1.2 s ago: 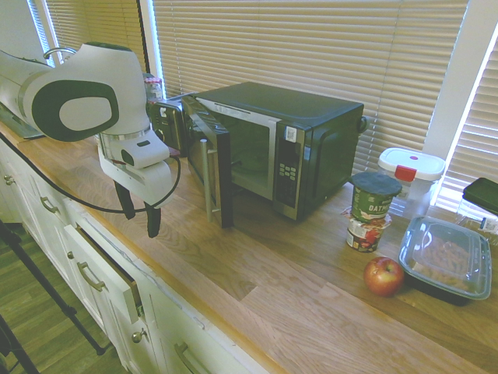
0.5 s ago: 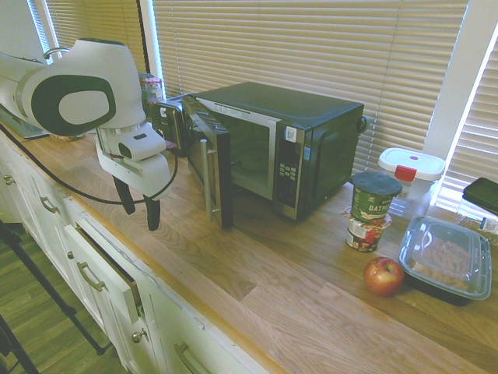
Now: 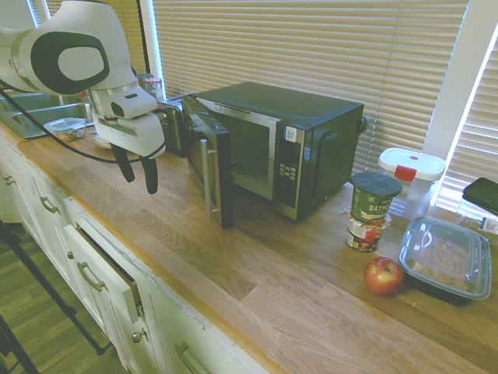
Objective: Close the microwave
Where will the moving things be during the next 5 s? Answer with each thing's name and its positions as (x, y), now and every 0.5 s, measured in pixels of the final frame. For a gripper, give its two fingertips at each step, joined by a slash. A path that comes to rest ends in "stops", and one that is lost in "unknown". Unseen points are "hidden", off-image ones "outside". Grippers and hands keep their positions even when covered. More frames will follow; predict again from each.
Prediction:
black microwave door: (205, 160) (205, 160) (205, 160) (216, 156) (221, 153) (226, 151) (228, 149) stops
gripper: (153, 190)/(133, 179) (167, 167)/(148, 159) (190, 157)/(172, 149) (210, 159)/(193, 150) (229, 155)/(212, 146) (235, 143)/(217, 136) (239, 146)/(221, 139) (243, 149)/(224, 141) (221, 155)/(201, 147) (187, 179)/(167, 169) (178, 195)/(157, 183)

